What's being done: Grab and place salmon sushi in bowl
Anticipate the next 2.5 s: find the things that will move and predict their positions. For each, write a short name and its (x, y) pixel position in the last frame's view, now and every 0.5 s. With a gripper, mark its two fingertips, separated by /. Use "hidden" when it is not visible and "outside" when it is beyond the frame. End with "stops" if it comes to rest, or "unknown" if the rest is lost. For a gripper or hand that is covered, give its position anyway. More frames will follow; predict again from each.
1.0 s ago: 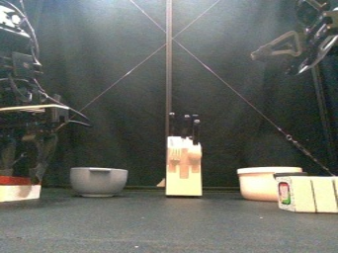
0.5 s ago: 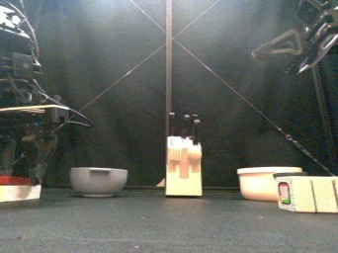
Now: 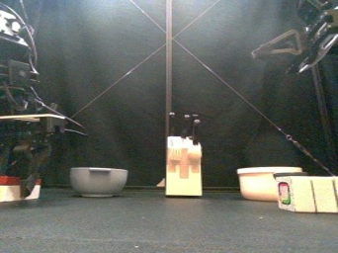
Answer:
salmon sushi: (17, 190) (20, 183) (53, 155) (80, 141) (88, 147) (96, 154)
left gripper: (24, 198)/(3, 188) (27, 192)/(7, 182) (62, 160)/(41, 153) (91, 143)/(70, 138) (99, 150)/(79, 145) (106, 157)/(87, 152)

